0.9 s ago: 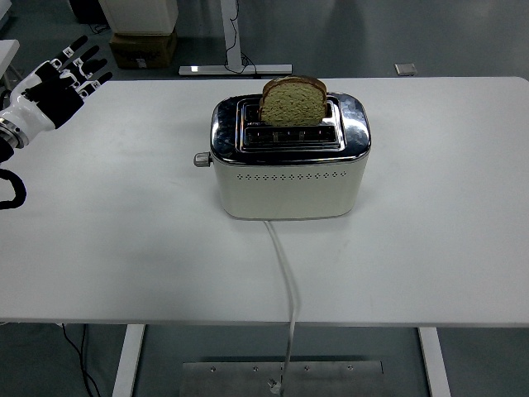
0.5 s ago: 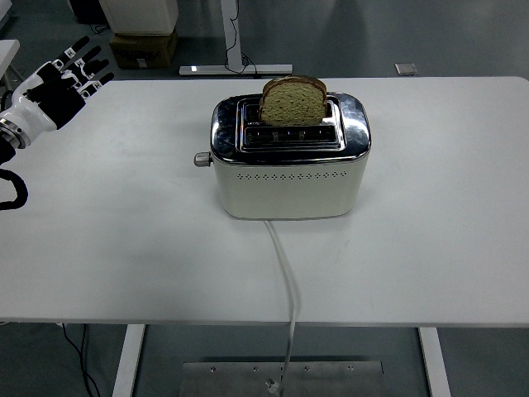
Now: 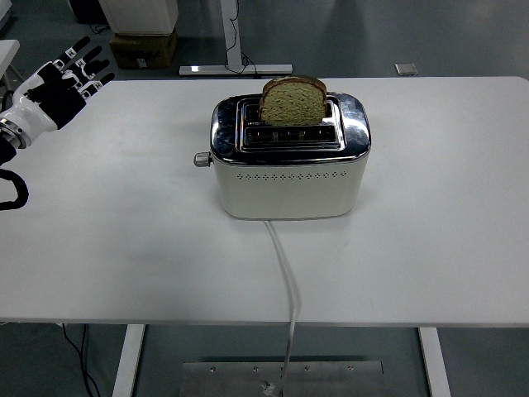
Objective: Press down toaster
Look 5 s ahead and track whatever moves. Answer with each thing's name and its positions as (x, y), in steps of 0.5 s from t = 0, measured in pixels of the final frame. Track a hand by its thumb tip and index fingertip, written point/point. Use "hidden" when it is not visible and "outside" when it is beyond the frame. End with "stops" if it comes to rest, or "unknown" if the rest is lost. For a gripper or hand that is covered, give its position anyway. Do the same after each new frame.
black and white robot hand: (74, 81)/(89, 37) (76, 84)/(91, 41) (76, 84)/(91, 41) (76, 84)/(91, 41) (76, 84)/(91, 41) (71, 74)/(90, 26) (107, 71)/(109, 13) (116, 131)/(138, 64) (135, 182)/(170, 112) (161, 209)/(201, 146) (160, 213)/(200, 151)
human hand on the left: outside outside outside outside (511, 18)/(504, 22) (427, 31)/(421, 38) (415, 23)/(409, 30) outside outside outside outside
human hand on the right: outside outside outside outside outside (518, 74)/(526, 79) (512, 62)/(520, 69) outside outside outside outside

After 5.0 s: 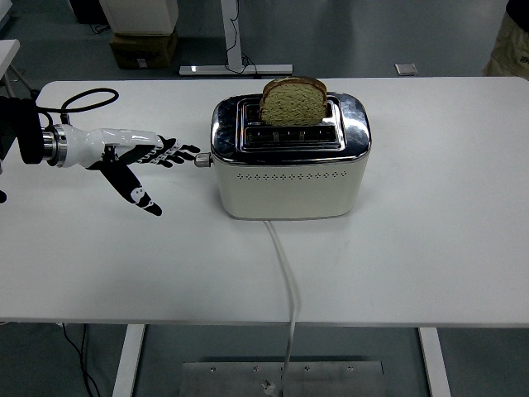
slice of bread: (293, 109) (293, 109) (294, 110) (296, 115) (296, 115) (296, 117) (296, 119) (296, 122) (295, 125) (295, 127) (290, 105)
silver toaster lever: (203, 160) (203, 160) (204, 161) (207, 165) (206, 165) (207, 167) (207, 170) (208, 172) (209, 175) (210, 179) (205, 160)
black and white robot hand: (160, 213)/(200, 151) (160, 213)/(199, 151) (163, 214)/(202, 152) (165, 220)/(204, 159) (163, 223)/(202, 162) (162, 226)/(199, 165) (168, 226)/(205, 166) (172, 227)/(207, 167) (172, 233)/(207, 173) (170, 240)/(205, 180) (163, 248)/(197, 191)

